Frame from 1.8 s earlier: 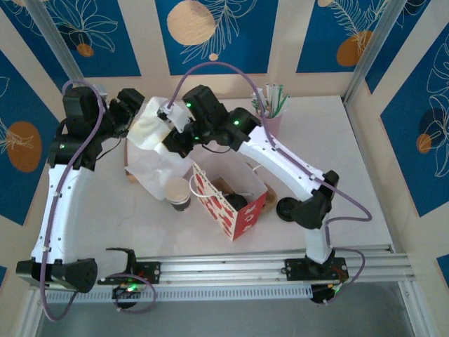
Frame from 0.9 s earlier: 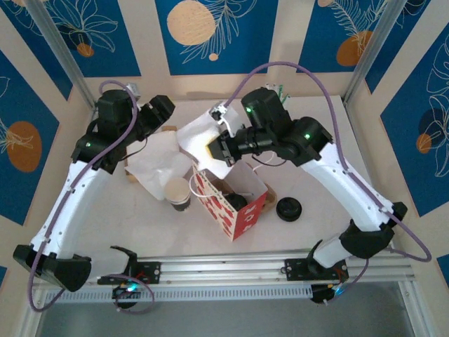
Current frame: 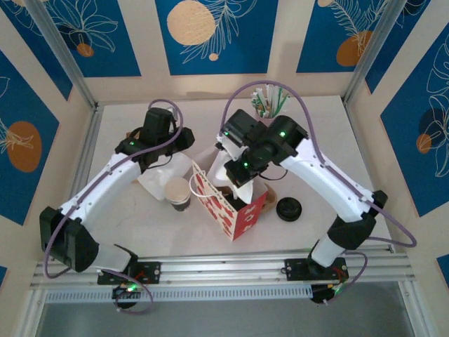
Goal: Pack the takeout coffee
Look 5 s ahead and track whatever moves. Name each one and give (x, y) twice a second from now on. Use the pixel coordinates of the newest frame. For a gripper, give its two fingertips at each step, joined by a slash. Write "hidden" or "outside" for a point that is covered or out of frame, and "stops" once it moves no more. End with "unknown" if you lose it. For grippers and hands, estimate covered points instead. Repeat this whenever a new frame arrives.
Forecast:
white paper napkin: (230, 176) (224, 179) (218, 182) (212, 185) (210, 187) (210, 185) stops
robot's left gripper: (187, 138)/(192, 137) (198, 144)/(202, 143) (201, 146)/(205, 145) (199, 148)/(203, 147) (197, 150)/(200, 149) (193, 146)/(198, 145) (178, 143)/(185, 141) (136, 184)/(157, 174) (138, 199)/(153, 185) (145, 190)/(156, 179) (148, 178)/(148, 178)
robot's right gripper: (234, 178)/(235, 178) (216, 181)/(217, 181) (206, 179)/(207, 178) (205, 181)/(205, 180) (202, 182)/(203, 181) (199, 182)/(207, 176) (200, 181)/(213, 173) (200, 182)/(213, 175) (200, 168)/(223, 156) (223, 150)/(247, 142) (248, 148)/(272, 146)

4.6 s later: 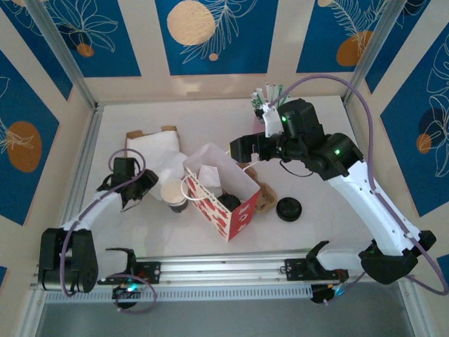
white paper napkin: (159, 171) (160, 163) (159, 156) (157, 154) stops
robot's left gripper: (146, 186)/(154, 178) (145, 168)/(145, 168) (142, 155)/(142, 155) (139, 156)/(139, 156) (127, 155)/(139, 146) (107, 153)/(128, 139) (106, 180)/(128, 168) (111, 185)/(134, 174) (114, 180)/(137, 173) (122, 170)/(145, 167) (127, 165)/(151, 164)
robot's right gripper: (231, 148)/(255, 141) (255, 147)/(279, 148) (262, 146)/(285, 149) (265, 145)/(287, 148) (271, 146)/(295, 150) (287, 143)/(313, 146) (292, 151)/(318, 155) (296, 157)/(320, 162) (292, 156)/(316, 159) (284, 156)/(308, 156) (281, 160)/(305, 158)

